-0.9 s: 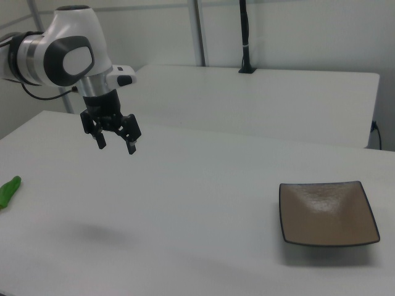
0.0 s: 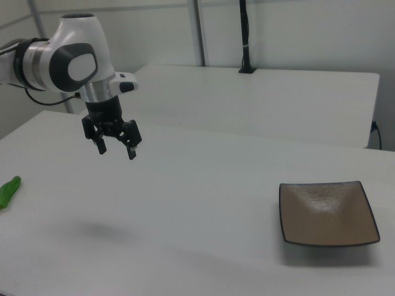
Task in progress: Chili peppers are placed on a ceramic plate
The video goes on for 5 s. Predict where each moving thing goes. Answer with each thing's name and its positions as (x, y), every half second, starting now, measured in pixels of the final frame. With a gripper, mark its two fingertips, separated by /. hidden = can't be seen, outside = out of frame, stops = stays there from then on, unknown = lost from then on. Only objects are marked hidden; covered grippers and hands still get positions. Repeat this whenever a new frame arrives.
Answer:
green chili pepper: (7, 193) (7, 193) (7, 193) (7, 193) (7, 193) (7, 193) (8, 192) (32, 187) (79, 178) (133, 168) (188, 164)
gripper: (133, 158)/(105, 153) (111, 159)/(84, 156) (73, 166)/(45, 163) (34, 175)/(5, 173) (15, 185)/outside (15, 194)/outside (9, 194)/outside (17, 182)/(7, 182) (75, 177)/(65, 178) (144, 167)/(134, 168) (195, 158)/(184, 158)

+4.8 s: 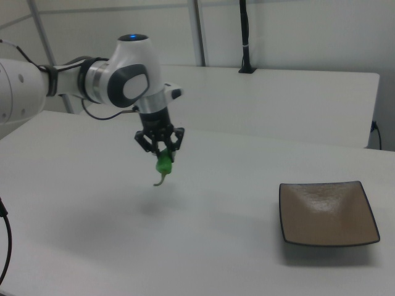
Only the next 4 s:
green chili pepper: (165, 162) (217, 167) (262, 180) (301, 199) (314, 207) (326, 213) stops
gripper: (172, 161)/(162, 162) (225, 165)/(213, 164) (278, 179)/(265, 177) (313, 183)/(296, 179) (318, 181)/(282, 174) (271, 190)/(236, 177) (200, 161)/(173, 149) (139, 131)/(114, 127) (136, 140)/(110, 134)

